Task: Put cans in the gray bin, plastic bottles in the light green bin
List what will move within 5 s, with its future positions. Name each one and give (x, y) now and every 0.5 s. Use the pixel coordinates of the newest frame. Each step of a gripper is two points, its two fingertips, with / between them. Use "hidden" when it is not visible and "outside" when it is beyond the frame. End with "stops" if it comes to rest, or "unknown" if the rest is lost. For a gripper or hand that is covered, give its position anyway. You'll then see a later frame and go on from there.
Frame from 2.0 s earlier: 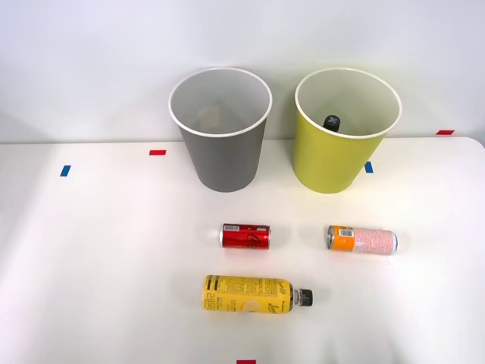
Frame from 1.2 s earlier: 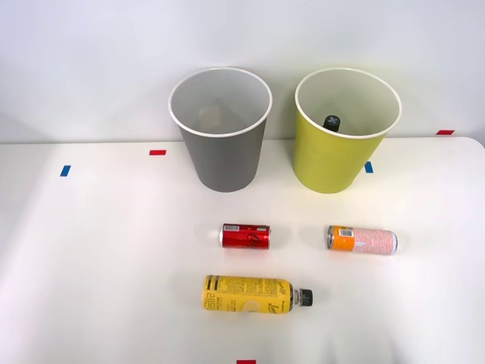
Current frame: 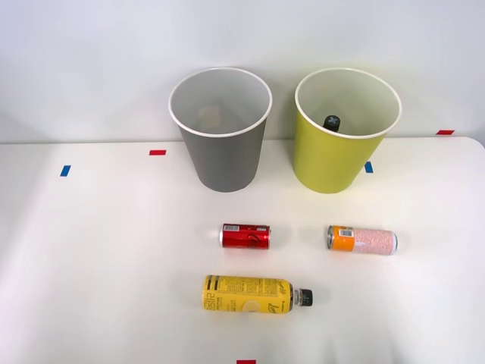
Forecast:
robot's right gripper: outside outside outside outside outside (351, 342)/(414, 342) (351, 305)/(408, 318) (358, 316)/(411, 340) (361, 281)/(395, 327) (368, 247)/(391, 299) (369, 212)/(385, 265)

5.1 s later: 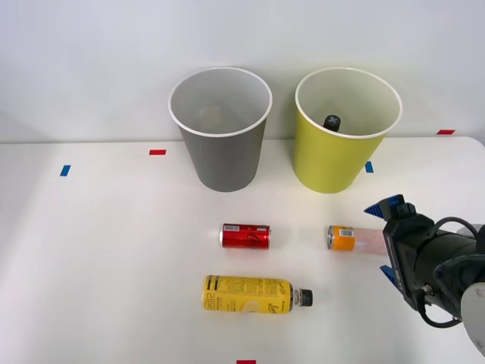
orange and pink can: (362, 240) (362, 240) (362, 240) (362, 240) (362, 240) (362, 241) (361, 245) (365, 242) (370, 236) (352, 213) (319, 173)
robot's right gripper: (369, 213)/(383, 265) (374, 220)/(382, 274) (375, 219)/(375, 269) (381, 220)/(381, 268) (375, 226)/(378, 273) (366, 229)/(371, 267) (367, 244)/(368, 248) (374, 241)/(374, 241) (378, 224)/(379, 225) (361, 204)/(363, 204) (314, 157)/(315, 157)

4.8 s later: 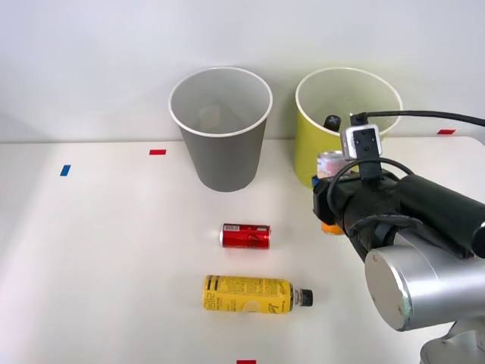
orange and pink can: (333, 193) (298, 144) (270, 93) (253, 63) (232, 65) (220, 70) hidden hidden hidden hidden hidden
robot's right gripper: (330, 176)/(331, 176) (291, 126)/(292, 125) (263, 74)/(264, 74) (246, 42)/(247, 42) (221, 48)/(222, 48) (206, 57)/(219, 52) (182, 53)/(235, 34) (186, 71)/(244, 53) (241, 96)/(304, 87) (308, 159)/(369, 157) (355, 218)/(417, 225)

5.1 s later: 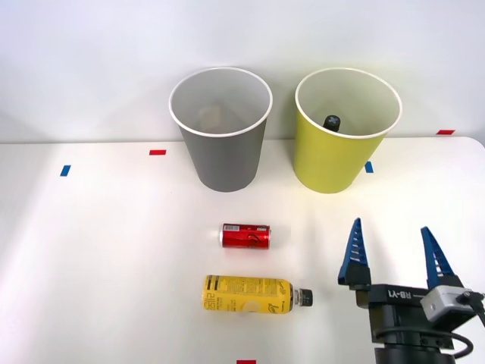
robot's right gripper: (361, 222)/(423, 231) (399, 245)/(463, 257) (406, 261)/(469, 277) (406, 277)/(465, 292) (391, 303)/(455, 312) (383, 339)/(450, 343) (363, 354)/(429, 354) stops

